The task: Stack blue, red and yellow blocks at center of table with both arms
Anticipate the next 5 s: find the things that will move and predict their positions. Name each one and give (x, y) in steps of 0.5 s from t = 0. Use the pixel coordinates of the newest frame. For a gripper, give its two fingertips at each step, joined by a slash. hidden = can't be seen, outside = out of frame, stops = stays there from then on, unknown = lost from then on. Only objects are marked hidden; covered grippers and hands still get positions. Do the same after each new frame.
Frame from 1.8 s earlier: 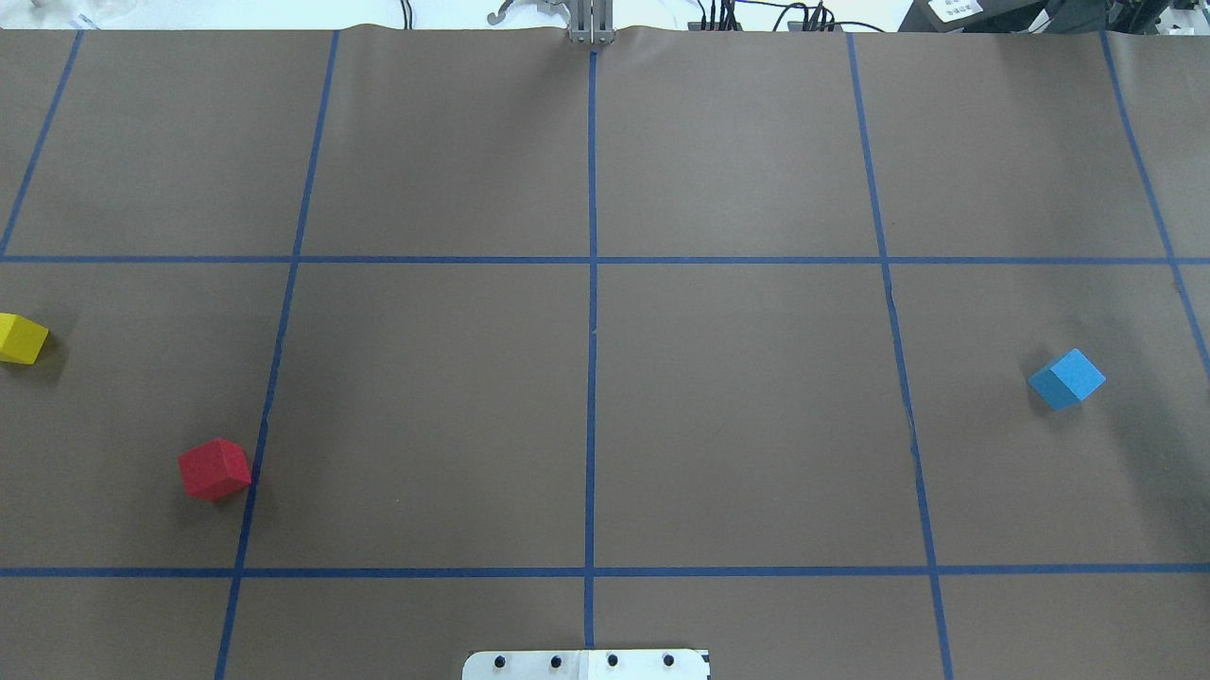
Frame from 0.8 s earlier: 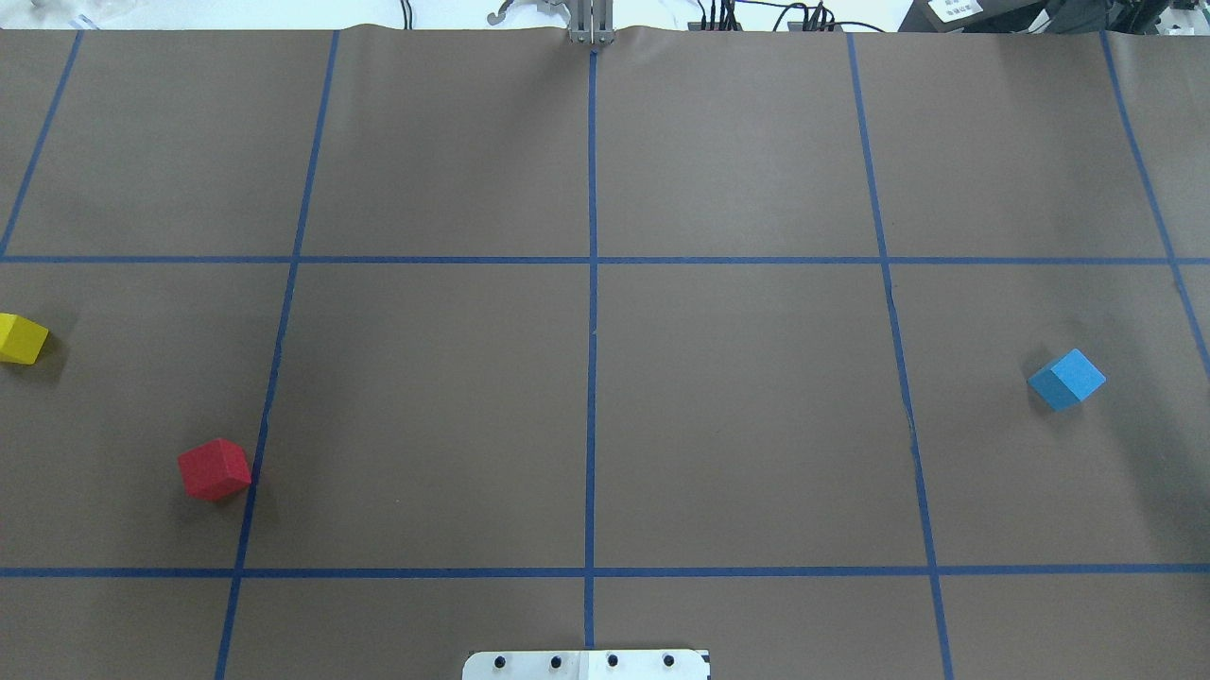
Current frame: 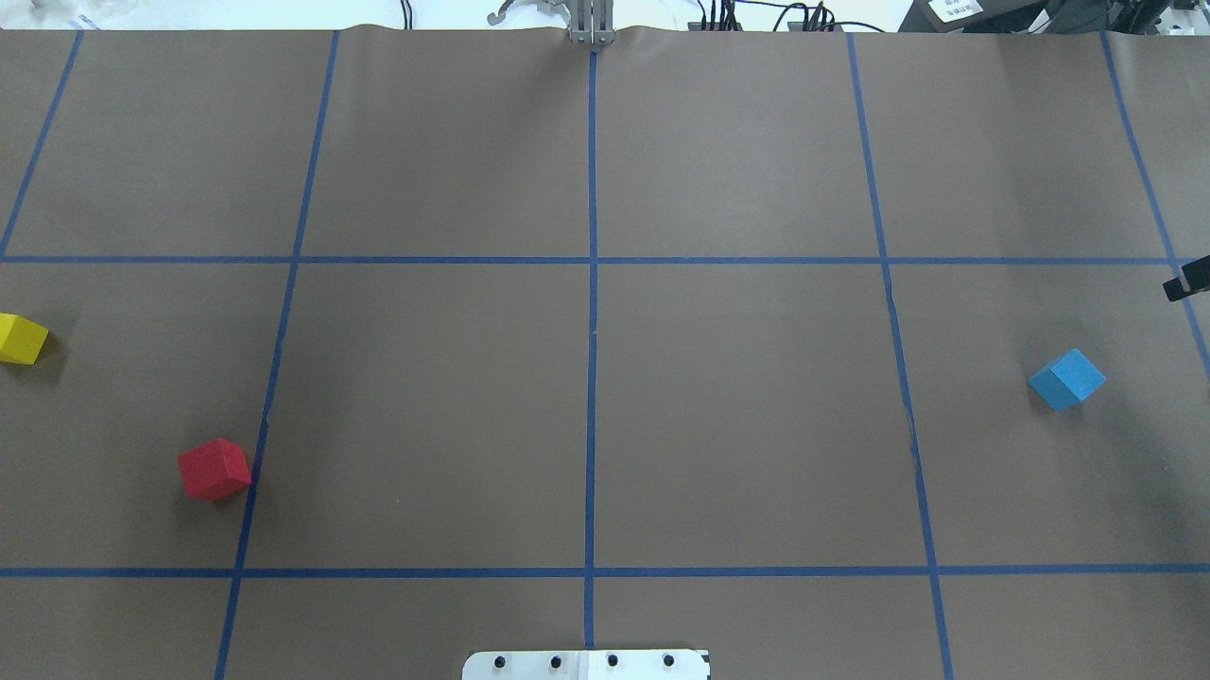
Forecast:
blue block: (1066, 380) (1066, 380) (1066, 380) (1066, 380) (1066, 380) (1066, 380) (1080, 357) (927, 335) (723, 314) (630, 314) (611, 327)
robot's right gripper: (1174, 293)/outside (1114, 371)/(1170, 344) (1073, 405)/(1124, 370) (1065, 409)/(1110, 369) (1046, 397)/(1087, 362) (1043, 394)/(1070, 371) (1052, 351)/(1079, 336) (901, 307)/(937, 302) (678, 305)/(716, 307) (592, 321)/(629, 327) (582, 336)/(618, 344)

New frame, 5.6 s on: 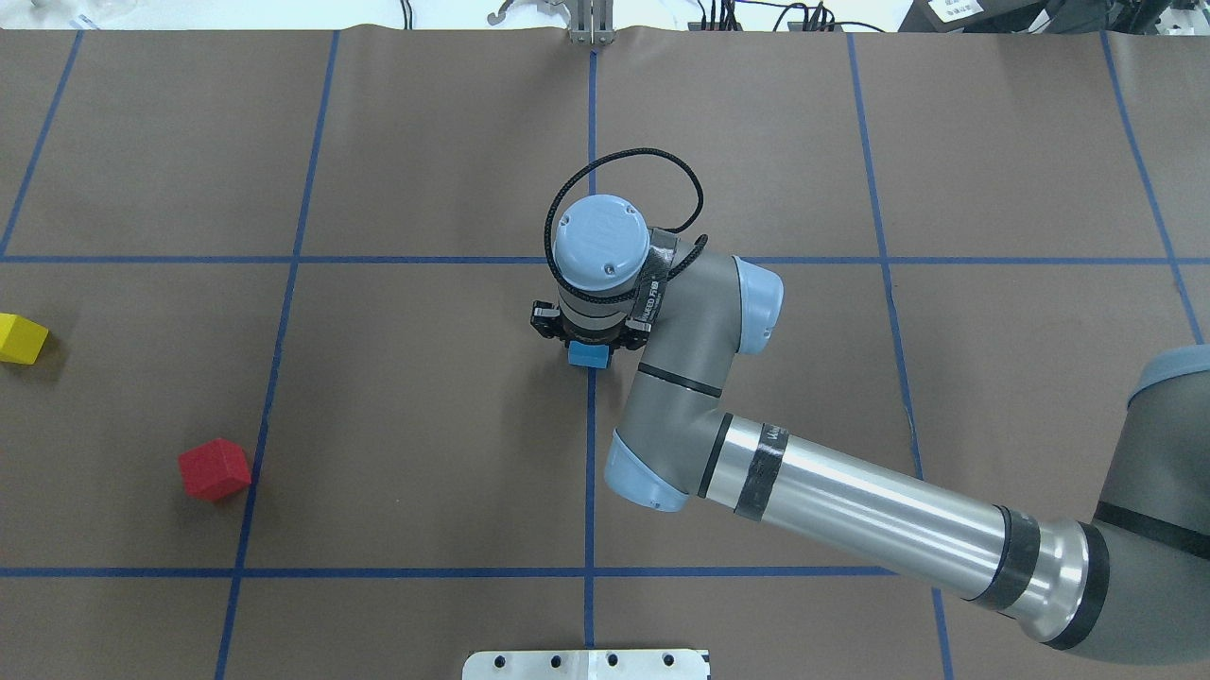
red block: (216, 470) (216, 470) (216, 470) (216, 470) (216, 470) (216, 470) (215, 470) (215, 472) (222, 467) (308, 408) (441, 344)
robot's left gripper: outside outside outside (91, 332)/(169, 331) (145, 427)/(224, 404) (164, 479)/(242, 448) (173, 498)/(251, 470) (176, 502)/(249, 476) (211, 496)/(255, 480) (302, 432)/(345, 419) (426, 364)/(470, 366)
robot's right gripper: (576, 344)/(613, 349) (567, 348)/(616, 353) (588, 324)/(658, 332) (716, 301)/(791, 309) (769, 302)/(844, 308) (777, 305)/(851, 311) (778, 306)/(853, 311) (782, 308)/(857, 313) (785, 306)/(860, 311) (838, 294)/(914, 297) (931, 284)/(1009, 277)

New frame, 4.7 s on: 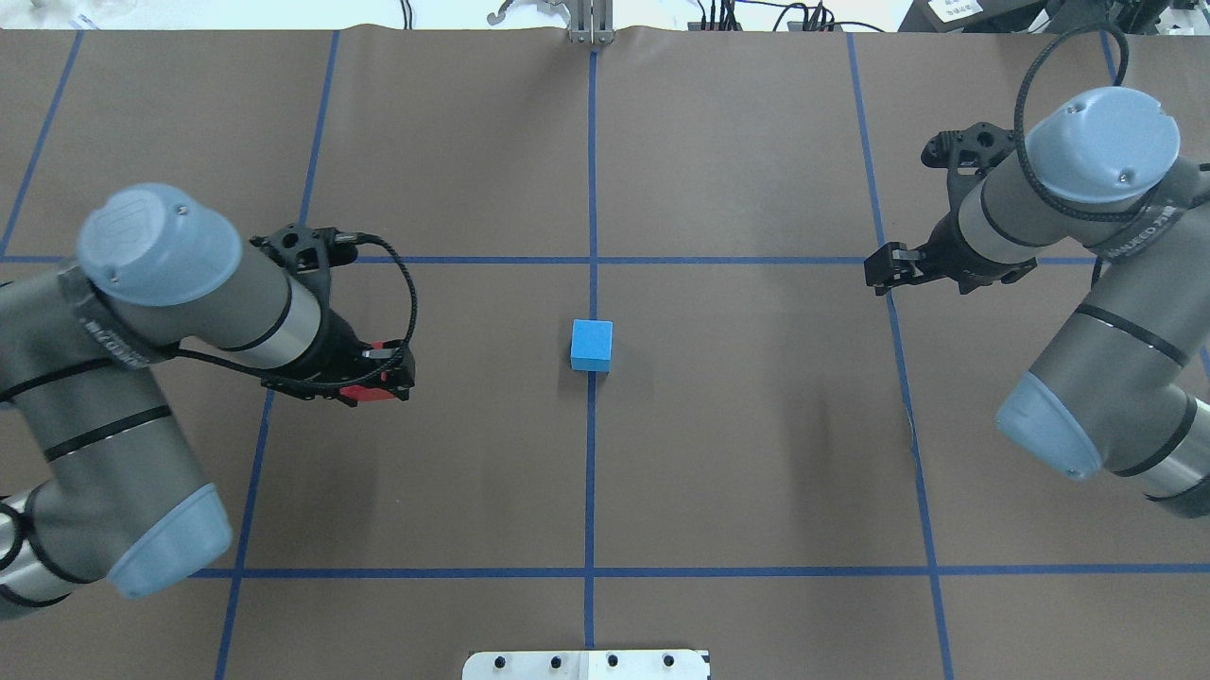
red block: (372, 372) (505, 318) (546, 315) (580, 317) (590, 324) stops
robot's left gripper: (360, 398)/(404, 393) (487, 334)/(530, 340) (545, 322)/(586, 330) (568, 330)/(609, 338) (572, 343)/(613, 347) (572, 346)/(613, 350) (571, 346)/(613, 350) (570, 348)/(612, 352) (570, 349)/(611, 353) (558, 339)/(630, 346) (492, 329)/(571, 336)
robot's right gripper: (883, 288)/(960, 286) (959, 282)/(1038, 274) stops

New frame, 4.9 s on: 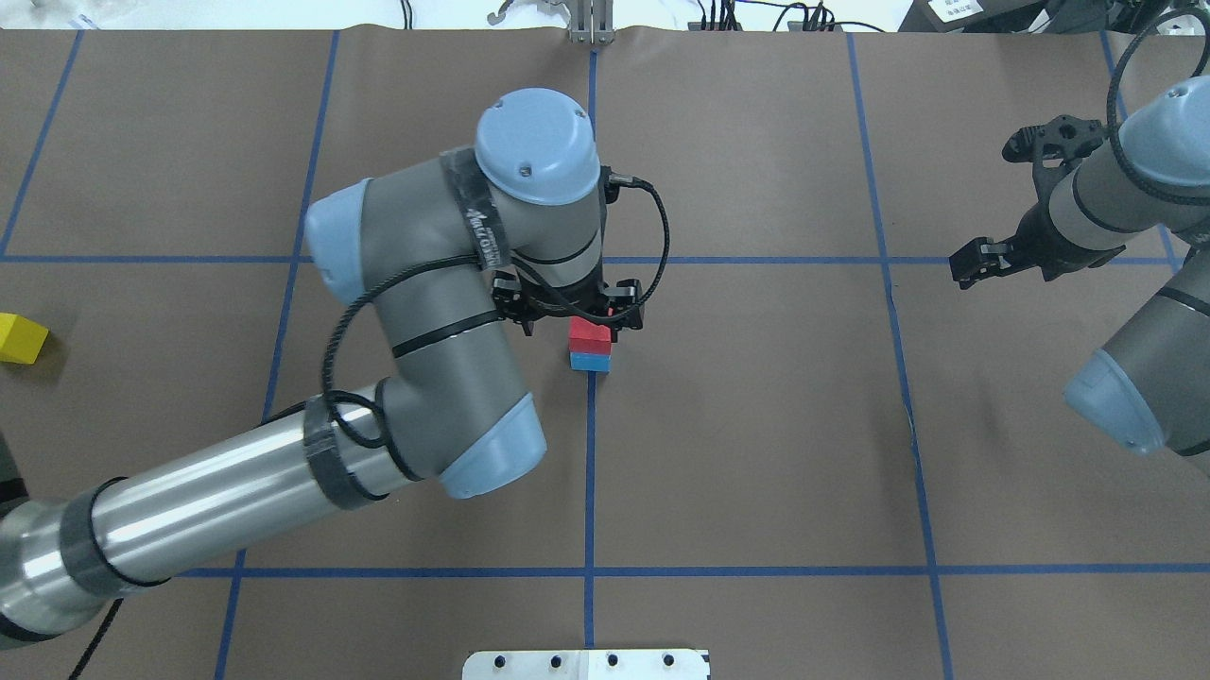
yellow block: (17, 340) (17, 340) (17, 340) (17, 340) (17, 340) (17, 340) (16, 340) (16, 340) (36, 329) (88, 302) (201, 295)
robot's left gripper: (531, 330)/(608, 336) (312, 305)/(393, 317) (64, 247)/(136, 270) outside/(25, 271) outside/(9, 288) outside/(18, 294) outside/(38, 302) outside/(46, 328) outside/(41, 344) (39, 306)/(80, 308) (280, 308)/(326, 308)

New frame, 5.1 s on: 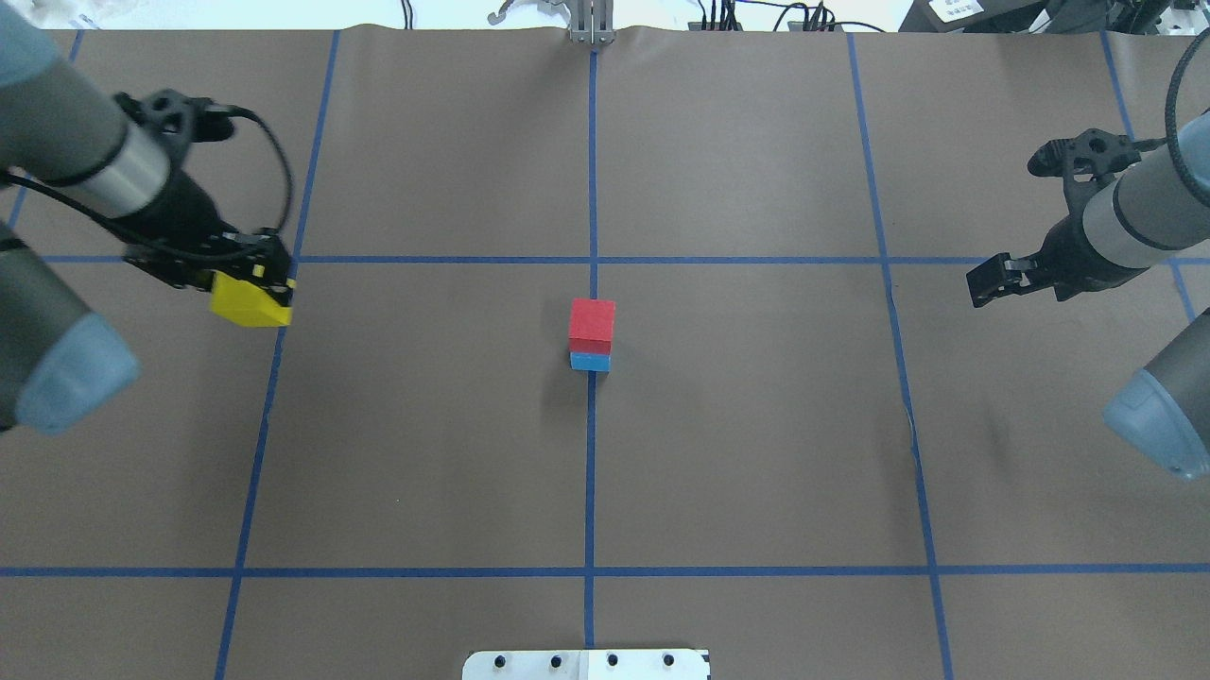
yellow block: (251, 298) (531, 309) (574, 297) (584, 299) (589, 302) stops
robot's left gripper: (378, 321)/(424, 320) (533, 314)/(580, 314) (554, 299)/(599, 303) (563, 305)/(607, 308) (569, 305)/(613, 308) (572, 310)/(616, 314) (566, 312)/(627, 317) (534, 309)/(618, 316) (275, 309)/(362, 329) outside outside
robot's right gripper: (982, 299)/(1060, 292) (994, 299)/(1072, 294) (998, 305)/(1075, 301) (1004, 312)/(1079, 307) (1005, 313)/(1080, 308) (1006, 313)/(1081, 309) (1006, 314)/(1081, 310) (1029, 309)/(1106, 306) (1172, 282)/outside outside outside

